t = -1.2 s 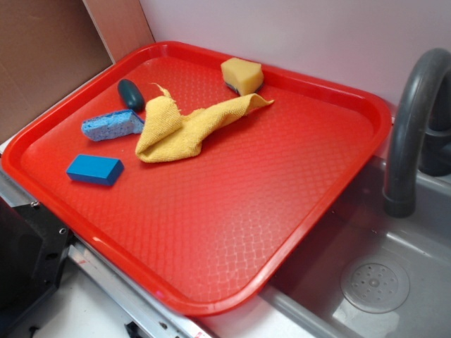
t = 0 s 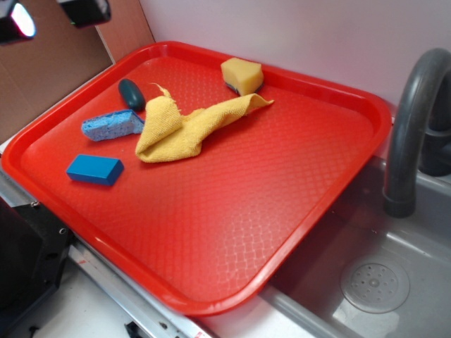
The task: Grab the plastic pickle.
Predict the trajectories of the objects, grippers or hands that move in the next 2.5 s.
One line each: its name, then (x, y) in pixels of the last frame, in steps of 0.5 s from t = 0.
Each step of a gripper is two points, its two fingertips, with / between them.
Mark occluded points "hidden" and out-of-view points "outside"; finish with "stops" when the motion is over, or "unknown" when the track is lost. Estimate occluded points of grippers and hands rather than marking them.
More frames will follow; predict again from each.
dark green plastic pickle: (131, 95) (135, 93) (140, 91) (144, 88) (140, 78) (135, 33)
robot's right gripper: (37, 37)/(97, 23) (94, 69)/(142, 51) (116, 98)/(159, 82) (135, 103)/(168, 90) (134, 101)/(163, 92) (140, 37)/(174, 35)

